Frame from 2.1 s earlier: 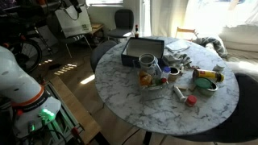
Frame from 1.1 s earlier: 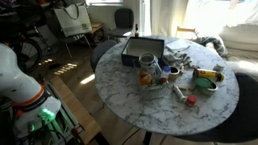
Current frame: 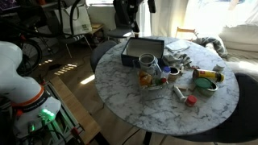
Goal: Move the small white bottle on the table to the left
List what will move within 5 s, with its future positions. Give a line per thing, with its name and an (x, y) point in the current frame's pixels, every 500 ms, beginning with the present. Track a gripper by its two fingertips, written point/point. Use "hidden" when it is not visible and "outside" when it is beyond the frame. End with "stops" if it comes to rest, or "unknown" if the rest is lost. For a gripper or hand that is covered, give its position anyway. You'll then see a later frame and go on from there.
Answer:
gripper: (137, 32)/(152, 14) (139, 30)/(154, 12) (153, 32)/(169, 18) (174, 55)/(195, 45) (178, 81)/(198, 75) (178, 82)/(196, 77) (171, 90)/(187, 85) (170, 95)/(184, 91) (174, 96)/(187, 90) (173, 98)/(185, 93) (178, 98)/(183, 96)

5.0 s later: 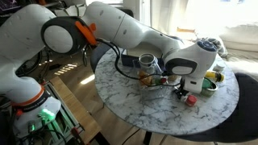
small white bottle: (181, 94) (182, 92) (183, 86) (189, 73) (182, 64) (165, 59) (149, 53) (143, 54) (129, 54) (121, 59) (108, 61)
gripper: (178, 98)/(183, 96) (180, 98)/(184, 96) (183, 90)/(187, 87) (190, 77)/(192, 73) (182, 65)/(182, 61) (162, 54)/(162, 50) (150, 53)/(150, 50) (145, 53)/(145, 50) (130, 53)/(129, 51) (121, 59)/(121, 57) (109, 58)/(108, 58)

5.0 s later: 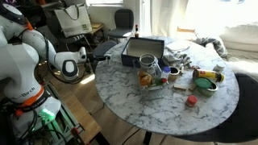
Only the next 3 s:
small white bottle: (108, 61) (109, 57) (110, 55) (112, 56) stops
gripper: (109, 58)/(108, 58) (109, 56)/(108, 55) (111, 53)/(109, 52) (113, 53)/(110, 53) (114, 53)/(112, 53) (115, 58)/(109, 57) (116, 62)/(109, 61)

